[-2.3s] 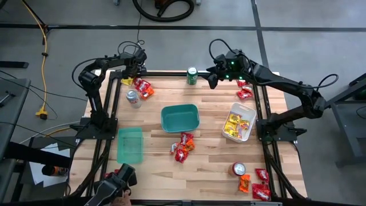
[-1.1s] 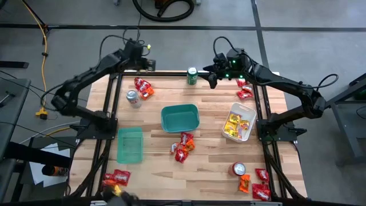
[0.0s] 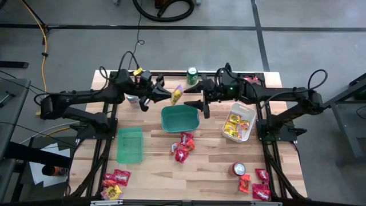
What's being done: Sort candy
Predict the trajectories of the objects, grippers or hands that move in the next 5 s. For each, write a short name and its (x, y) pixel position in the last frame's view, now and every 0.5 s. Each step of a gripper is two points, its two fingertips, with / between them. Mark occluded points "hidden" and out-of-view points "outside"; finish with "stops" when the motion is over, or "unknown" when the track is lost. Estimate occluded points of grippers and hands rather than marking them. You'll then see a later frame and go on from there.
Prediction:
yellow candy packet: (177, 94) (179, 101) (181, 104) (184, 104) (212, 110) (231, 118) (234, 120) (234, 121) (234, 122) (232, 128) (231, 131)
robot's left gripper: (173, 96)/(173, 96) (178, 104)/(178, 104) (179, 103)/(179, 103) (179, 98)/(178, 100) (167, 88)/(167, 94) (166, 91)/(166, 96) (166, 90)/(166, 95) (166, 92)/(166, 97) (166, 92)/(167, 97) (165, 98)/(164, 102) (140, 153)/(140, 157)
robot's right gripper: (184, 103)/(184, 92) (184, 105)/(184, 94) (184, 109)/(183, 99) (186, 104)/(186, 104) (215, 107)/(215, 107) (242, 119)/(242, 119) (240, 124)/(245, 120) (239, 128)/(245, 123) (238, 129)/(246, 125) (228, 122)/(234, 117) (221, 112)/(225, 105)

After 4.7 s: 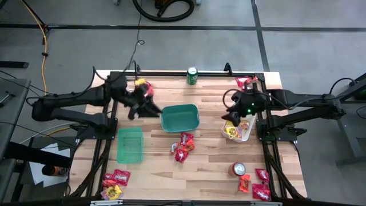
yellow candy packet: (112, 193) (112, 193) (112, 193) (112, 193) (125, 180) (140, 163) (156, 146) (179, 114) (190, 96) stops
robot's left gripper: (162, 115)/(159, 118) (121, 170)/(124, 175) (111, 188)/(117, 191) (114, 192)/(120, 195) (115, 192)/(119, 194) (122, 194)/(122, 195) (153, 158)/(153, 158) (181, 108)/(181, 108) (189, 98)/(189, 98) stops
robot's right gripper: (222, 117)/(226, 111) (221, 110)/(226, 103) (222, 104)/(227, 97) (222, 102)/(228, 95) (222, 102)/(228, 95) (222, 102)/(228, 95) (222, 102)/(228, 95) (215, 100)/(218, 94) (204, 99)/(205, 90) (198, 101)/(199, 92) (194, 105)/(194, 94)

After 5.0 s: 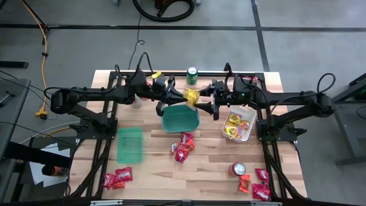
yellow candy packet: (192, 97) (192, 98) (192, 98) (194, 96) (208, 97) (234, 111) (238, 114) (243, 117) stops
robot's left gripper: (187, 99)/(187, 99) (188, 99)/(187, 99) (188, 100)/(188, 100) (188, 98)/(188, 99) (177, 90)/(178, 97) (170, 101)/(171, 106) (172, 100)/(173, 105) (166, 89)/(167, 95) (150, 75)/(155, 80) (147, 86)/(152, 90) (149, 89)/(152, 91)
robot's right gripper: (194, 105)/(194, 94) (193, 104)/(194, 94) (194, 104)/(194, 93) (194, 98)/(194, 98) (212, 96)/(212, 96) (242, 115)/(242, 115) (244, 118)/(246, 116) (223, 104)/(227, 100) (207, 102)/(211, 98) (201, 99)/(205, 97) (201, 100)/(205, 96)

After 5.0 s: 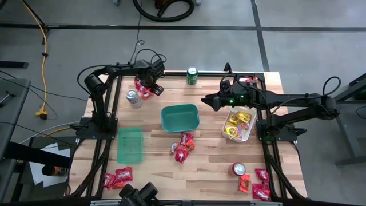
orange candy packet: (147, 93) (136, 110) (125, 128) (119, 142) (119, 146) hidden (134, 144) stops
robot's left gripper: (149, 89)/(152, 91) (155, 84)/(155, 84) (153, 106)/(153, 106) (125, 137)/(125, 137) (131, 143)/(131, 144) (142, 137)/(145, 142) (163, 120)/(164, 126) (158, 127)/(158, 134) (158, 128)/(158, 134) (159, 125)/(159, 130) (159, 123)/(160, 128)
robot's right gripper: (201, 100)/(205, 96) (201, 101)/(205, 97) (201, 99)/(205, 95) (201, 100)/(205, 95) (202, 101)/(205, 96) (201, 106)/(203, 101) (200, 127)/(200, 117) (194, 148)/(193, 137) (191, 148)/(192, 138) (190, 146)/(190, 137) (191, 143)/(191, 143)

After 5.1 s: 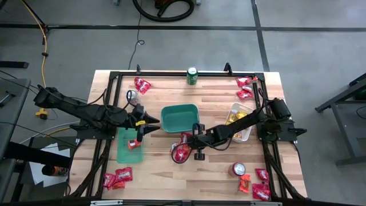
orange candy packet: (188, 146) (187, 138) (187, 127) (188, 127) (187, 127) (172, 127) (147, 127) (130, 144) (128, 146) stops
robot's left gripper: (160, 122)/(160, 128) (162, 120)/(162, 126) (179, 124)/(179, 132) (187, 128)/(186, 136) (187, 125)/(187, 132) (181, 124)/(181, 124) (143, 129)/(143, 129) (122, 144)/(122, 145) (122, 149)/(124, 155) (153, 126)/(155, 131) (155, 117)/(157, 122)
robot's right gripper: (191, 144)/(191, 143) (191, 135)/(191, 135) (192, 127)/(192, 127) (192, 126)/(192, 126) (190, 129)/(190, 129) (190, 125)/(190, 122) (194, 115)/(199, 105) (196, 119)/(200, 109) (198, 124)/(201, 114) (226, 160)/(228, 151) (251, 195)/(257, 188)

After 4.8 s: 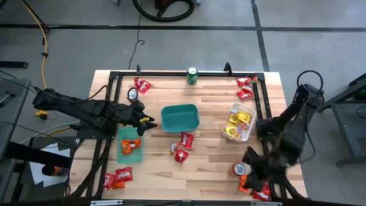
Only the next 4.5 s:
orange candy packet: (244, 183) (244, 183) (244, 183) (244, 183) (244, 183) (244, 183) hidden hidden hidden (186, 137)
robot's right gripper: (243, 186)/(247, 179) (249, 198)/(256, 191) (240, 191)/(247, 185) (241, 188)/(248, 181) (243, 195)/(246, 185) (242, 193)/(245, 183) (245, 190)/(245, 188) (244, 204)/(244, 204) (215, 168)/(215, 168) (191, 141)/(191, 140)

